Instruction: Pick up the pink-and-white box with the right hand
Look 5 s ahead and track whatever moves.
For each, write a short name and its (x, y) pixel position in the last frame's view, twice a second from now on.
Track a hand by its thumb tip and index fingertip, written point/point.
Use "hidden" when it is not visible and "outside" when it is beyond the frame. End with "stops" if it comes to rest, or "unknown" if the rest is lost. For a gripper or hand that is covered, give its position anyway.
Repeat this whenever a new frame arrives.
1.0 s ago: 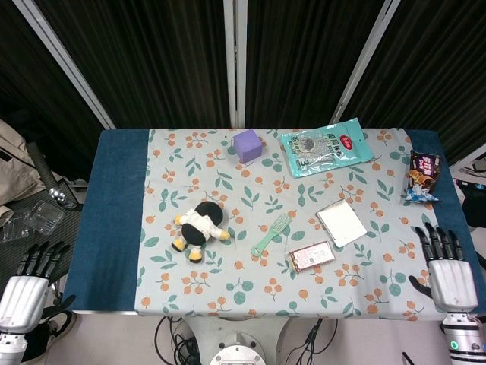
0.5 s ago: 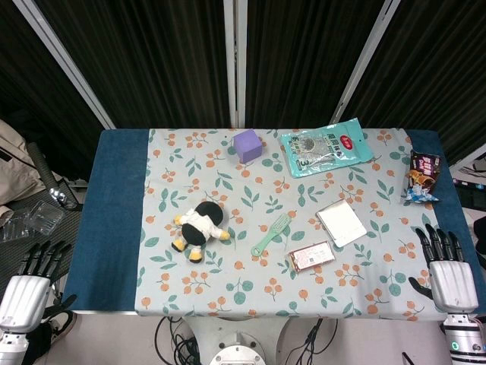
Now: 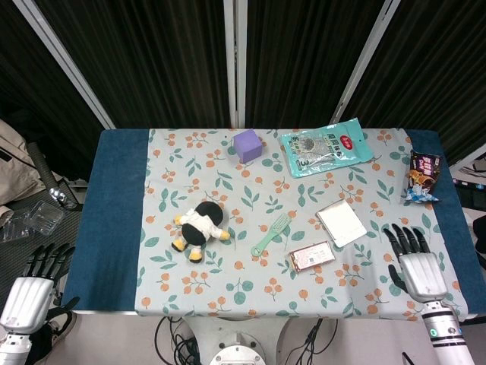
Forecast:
pink-and-white box: (311, 256) (311, 256) (311, 256) (311, 256) (311, 256) (311, 256) (312, 255) (321, 243) (345, 220) (342, 217) (342, 217)
right robot hand: (390, 265)/(384, 229) (356, 263)/(341, 232) (346, 261)/(329, 230) (346, 261)/(329, 231) (335, 269)/(317, 232) (321, 273)/(297, 232) (310, 269)/(291, 241) (315, 255)/(304, 227) (338, 230)/(332, 203) (337, 229)/(328, 188) (366, 248)/(361, 201)

